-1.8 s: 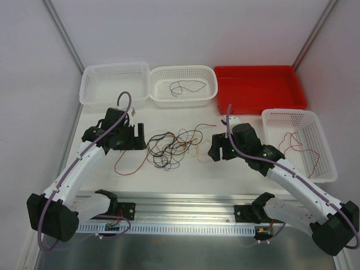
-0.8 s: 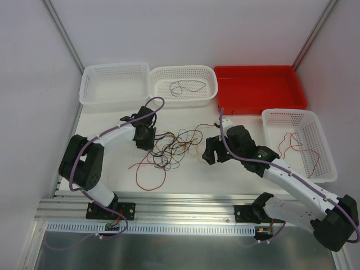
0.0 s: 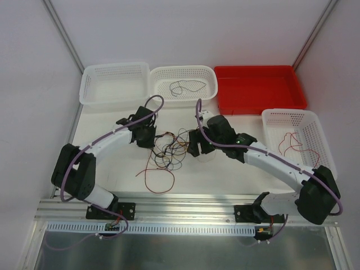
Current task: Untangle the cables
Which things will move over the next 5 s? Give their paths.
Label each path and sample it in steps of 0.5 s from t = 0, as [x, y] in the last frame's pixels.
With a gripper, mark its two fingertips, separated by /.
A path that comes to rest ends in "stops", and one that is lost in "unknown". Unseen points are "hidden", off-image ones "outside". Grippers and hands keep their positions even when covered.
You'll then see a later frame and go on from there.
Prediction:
red cable: [166, 158] [161, 160] [169, 160] [178, 160] [183, 160] [183, 161] [181, 161] [182, 163] stops
dark brown cable: [174, 148] [170, 149] [182, 146] [193, 143] [201, 142] [203, 146] [208, 148] stops
thick black cable: [165, 147] [165, 146] [173, 143] [180, 140] [185, 139] [185, 142] [188, 142] [194, 140] [193, 142] stops
thin dark purple cable: [172, 151] [168, 151] [173, 146] [178, 141] [183, 140] [177, 140] [163, 133] [169, 134] [183, 139] stops
thin yellow cable: [182, 148] [182, 150] [191, 150] [201, 150] [207, 153] [208, 157] [212, 160] [218, 159] stops
robot's left gripper: [153, 147]/[153, 147] [153, 143]/[153, 143] [151, 144]/[152, 144] [131, 123]/[131, 123] [143, 125]/[144, 125] [114, 126]/[115, 126] [59, 97]/[59, 97] [93, 112]/[94, 111] [104, 128]/[122, 122] [169, 137]/[182, 144] [181, 144]/[187, 149]
robot's right gripper: [188, 150]/[201, 145] [174, 146]/[186, 141] [188, 144]/[189, 144] [217, 141]/[217, 141] [216, 144]/[217, 144] [218, 144]/[218, 144] [225, 148]/[225, 148] [226, 150]/[230, 150] [216, 143]/[233, 141] [216, 146]/[234, 145] [218, 151]/[235, 149]

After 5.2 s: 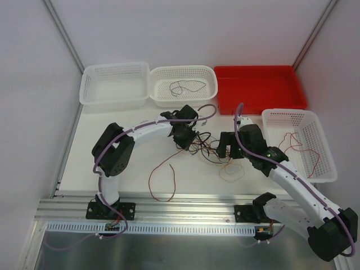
red cable: [182, 164] [177, 152] [172, 140] [168, 131] [165, 137] [165, 144] [171, 152] [178, 156] [186, 147] [208, 122] [270, 93]
robot's left gripper: [185, 148]/[188, 150] [185, 154]/[185, 154] [183, 137]/[183, 138] [138, 89]/[138, 89] [132, 96]/[133, 96] [148, 113]/[148, 114] [165, 135]/[165, 136] [172, 141]/[172, 141] [172, 132]/[175, 136] [146, 107]/[165, 122] [124, 116]/[146, 121]
robot's right gripper: [217, 150]/[235, 149] [213, 148]/[230, 148] [201, 149]/[217, 150] [205, 146]/[219, 147] [209, 147]/[226, 148] [196, 142]/[211, 135] [183, 137]/[197, 125] [177, 142]/[186, 125] [181, 134]/[181, 134] [214, 96]/[214, 96] [291, 66]/[291, 66]

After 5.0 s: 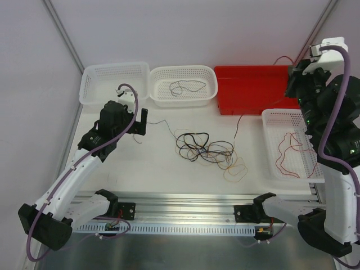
red cable: [271, 93] [297, 124] [295, 140] [281, 148] [288, 144] [304, 123] [301, 130] [296, 134] [294, 141] [292, 146] [291, 149]
robot's right gripper: [292, 66]/[292, 66] [350, 75]/[350, 75] [331, 112]/[331, 112] [305, 136]/[305, 136] [309, 134]/[309, 134] [345, 91]/[345, 91] [344, 95]/[344, 95] [348, 101]/[348, 101] [331, 133]/[331, 133] [307, 155]/[307, 155] [286, 165]/[287, 166]

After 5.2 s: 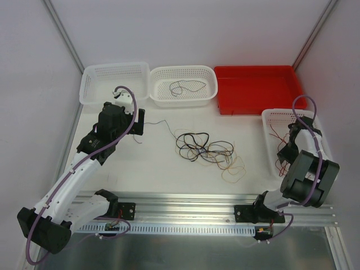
red cable: [290, 150] [293, 150] [295, 150] [295, 150] [295, 150] [294, 150] [293, 150] [293, 150] [294, 150] [297, 150] [298, 150]
robot's left gripper: [120, 116]/[142, 121] [120, 116]/[142, 121] [120, 116]/[142, 121] [120, 116]/[142, 121] [120, 116]/[142, 121] [120, 116]/[142, 121] [120, 116]/[142, 121] [120, 116]/[142, 121] [120, 116]/[142, 121] [120, 116]/[142, 121] [127, 118]/[148, 124]
robot's right gripper: [283, 163]/[290, 169] [292, 145]/[304, 156] [312, 137]/[322, 147] [319, 148]/[327, 158] [318, 156]/[322, 161] [304, 155]/[304, 155] [286, 159]/[286, 159] [285, 158]/[289, 161] [290, 148]/[300, 157] [297, 134]/[312, 150] [241, 124]/[260, 126]

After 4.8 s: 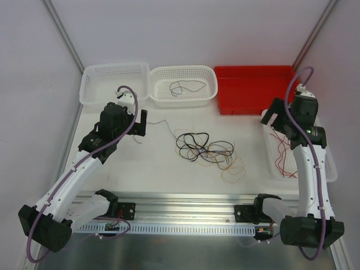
dark brown cable: [207, 150] [207, 150] [203, 150] [200, 145] [200, 134] [202, 124] [207, 125] [223, 111] [204, 136] [197, 144] [198, 144]
thick black cable: [192, 146] [192, 146] [191, 147] [189, 146] [188, 145] [188, 145] [188, 144] [157, 142] [150, 143] stops
thin dark purple cable: [184, 143] [184, 144] [182, 145] [180, 146] [180, 148] [181, 148] [181, 148] [160, 141] [158, 142] stops
thin yellow cable: [217, 160] [216, 160] [214, 162] [209, 164] [200, 165] [196, 166] [197, 165] [173, 153] [169, 154] stops
robot's left gripper: [124, 117]/[145, 122] [134, 124]/[154, 129] [144, 144]/[162, 147] [150, 150]/[168, 152] [155, 147]/[173, 148] [168, 146]/[186, 145] [176, 143]/[188, 142] [142, 141]/[147, 140] [125, 147]/[135, 144] [130, 146]/[149, 141] [152, 151]/[170, 150]
robot's right gripper: [265, 118]/[286, 127] [215, 148]/[230, 143] [212, 156]/[213, 155] [198, 124]/[198, 124] [205, 98]/[205, 98] [217, 79]/[217, 79] [229, 84]/[229, 84] [270, 76]/[270, 76] [251, 103]/[251, 103] [219, 143]/[231, 137] [204, 151]/[213, 143]

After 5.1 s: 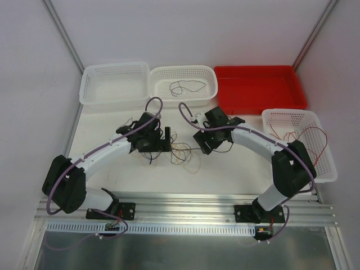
dark brown cable: [198, 144] [199, 145] [200, 133] [217, 122] [227, 110] [216, 136] [208, 139] [203, 142] [193, 115] [141, 72] [113, 66]
robot's left gripper: [152, 150]/[171, 150] [150, 154]/[165, 154] [147, 154]/[151, 153] [147, 154]/[149, 153] [144, 156]/[154, 154] [145, 132]/[162, 133] [187, 130]/[202, 142] [204, 133]/[205, 134] [196, 111]/[196, 112] [147, 50]/[148, 50] [114, 36]/[115, 36]
robot's right gripper: [204, 152]/[212, 143] [204, 151]/[204, 151] [220, 117]/[220, 117] [259, 103]/[259, 103] [259, 96]/[259, 96] [228, 115]/[228, 115] [219, 124]/[219, 124] [217, 129]/[217, 129] [218, 140]/[233, 125] [238, 159]/[256, 144] [238, 163]/[255, 150]

